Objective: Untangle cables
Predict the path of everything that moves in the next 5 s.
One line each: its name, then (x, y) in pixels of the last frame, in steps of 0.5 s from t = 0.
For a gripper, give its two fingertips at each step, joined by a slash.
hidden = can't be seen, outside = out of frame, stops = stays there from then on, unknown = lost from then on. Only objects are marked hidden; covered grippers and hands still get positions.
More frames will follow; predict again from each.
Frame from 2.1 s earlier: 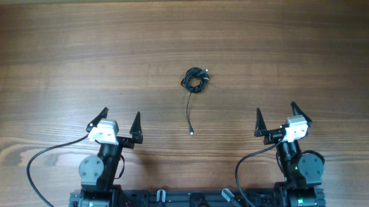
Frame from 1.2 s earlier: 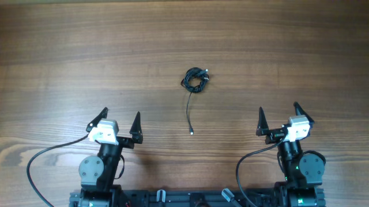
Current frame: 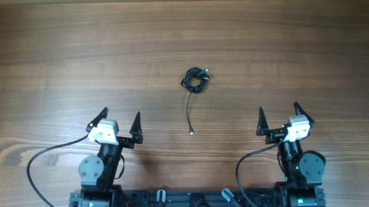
robot's left gripper: (108, 108)/(138, 113) (108, 108)/(138, 112) (109, 110)/(136, 111) (111, 116)/(136, 114) (112, 114)/(137, 110) (112, 109)/(138, 103) (120, 113)/(145, 108) (121, 116)/(146, 111) (126, 107)/(150, 101) (149, 106)/(176, 100) (157, 102)/(183, 95)

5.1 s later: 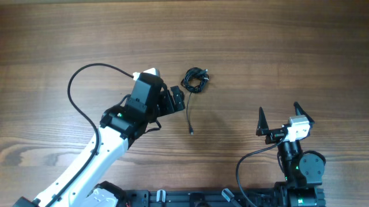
tangled black cable bundle: (195, 83) (195, 83) (195, 83) (195, 83) (195, 83) (195, 83) (195, 83) (195, 83) (195, 83) (194, 83) (189, 93)
robot's left gripper: (157, 102)/(183, 94) (160, 102)/(185, 94) (162, 98)/(187, 90) (162, 98)/(187, 89) (175, 103)/(200, 97) (183, 103)/(208, 98) (179, 93)/(204, 87) (166, 80)/(191, 78) (175, 70)/(195, 77) (183, 74)/(194, 79) (177, 92)/(177, 92)

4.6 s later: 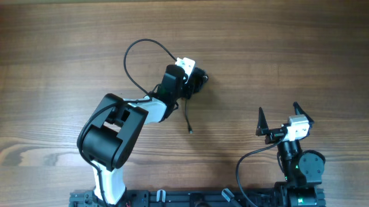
tangled black cable bundle: (194, 83) (188, 96) (183, 106) (183, 105) (183, 104) (182, 108) (181, 112) (181, 112) (180, 112) (182, 105) (198, 100)
robot's left gripper: (187, 75)/(192, 78) (171, 103)/(171, 102) (168, 114)/(186, 103) (168, 107)/(182, 106) (173, 98)/(175, 98) (173, 100)/(173, 100) (173, 100)/(197, 92) (176, 81)/(188, 106) (177, 87)/(183, 111) (184, 96)/(185, 97) (188, 90)/(209, 96)

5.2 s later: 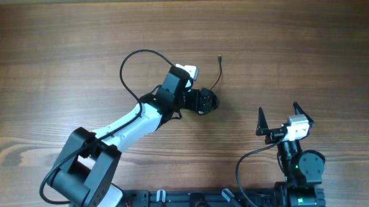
tangled black cable bundle: (206, 99) (206, 99) (202, 102) (197, 108) (196, 110) (196, 109) (197, 106) (195, 105) (194, 105) (194, 105) (191, 99)
robot's left gripper: (188, 92)/(211, 97) (185, 94)/(203, 98) (192, 98)/(193, 98) (179, 101)/(195, 93) (182, 88)/(196, 109) (190, 106)/(195, 122) (197, 111)/(198, 112) (185, 92)/(210, 96) (176, 84)/(191, 94) (182, 95)/(191, 103) (185, 99)/(185, 99)

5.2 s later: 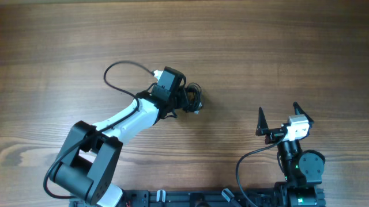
tangled black cable bundle: (190, 97) (193, 100) (193, 100) (193, 100) (199, 95) (205, 101) (212, 111) (218, 117) (223, 122) (230, 127) (234, 129)
robot's left gripper: (180, 99)/(185, 97) (175, 103)/(187, 96) (183, 103)/(185, 102) (179, 100)/(180, 100) (187, 95)/(188, 95) (191, 96)/(191, 96) (202, 106)/(203, 106) (209, 113)/(210, 113) (213, 115)/(213, 115) (218, 119)/(219, 119) (228, 122)/(228, 122)
robot's right gripper: (261, 108)/(293, 103) (261, 108)/(293, 103) (261, 108)/(293, 103) (261, 108)/(293, 103) (258, 108)/(286, 104) (243, 119)/(248, 117) (235, 131)/(239, 125) (237, 126)/(241, 122) stops

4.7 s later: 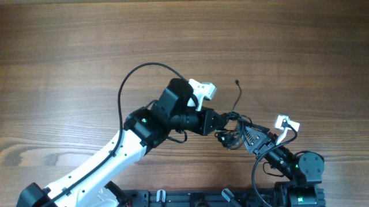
tangled black cable bundle: (233, 128) (235, 129) (227, 122) (210, 113) (206, 114) (217, 124) (222, 123) (231, 120) (239, 113) (239, 113) (235, 110)
robot's left gripper: (225, 121)/(225, 122) (225, 122)/(225, 122) (219, 115)/(219, 115) (195, 109)/(195, 109) (201, 104)/(202, 104) (214, 114)/(214, 115) (221, 123)/(221, 124) (212, 98)/(235, 117) (206, 114)/(231, 106) (223, 120)/(235, 107) (229, 119)/(232, 115)
robot's right gripper: (238, 126)/(241, 123) (238, 123)/(241, 122) (242, 115)/(249, 122) (239, 112)/(248, 119) (229, 124)/(237, 114) (227, 131)/(231, 123) (227, 131)/(228, 130) (236, 117)/(236, 117) (242, 110)/(242, 111) stops

